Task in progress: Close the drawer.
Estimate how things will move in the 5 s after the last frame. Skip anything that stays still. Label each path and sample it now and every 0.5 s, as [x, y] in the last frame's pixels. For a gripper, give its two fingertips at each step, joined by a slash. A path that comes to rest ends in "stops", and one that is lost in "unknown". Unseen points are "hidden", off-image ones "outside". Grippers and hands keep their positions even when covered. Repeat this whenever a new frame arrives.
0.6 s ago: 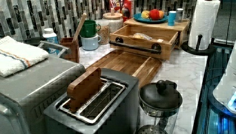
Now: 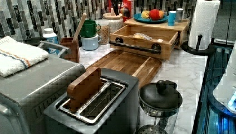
black robot gripper: [115, 15]/[118, 14] [115, 20]/[118, 19] [114, 26]/[119, 24] [113, 32]/[119, 29] [114, 39]/[118, 38] [115, 47]/[117, 46] [125, 58]/[126, 57] [131, 62]/[132, 61] [129, 53]/[130, 52] [130, 52]/[132, 51] [132, 50]/[133, 49]

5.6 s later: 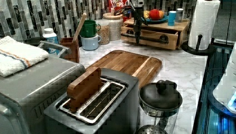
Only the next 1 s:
black robot gripper: [137, 44]/[138, 43] [142, 40]/[143, 39] [142, 40]/[143, 39]

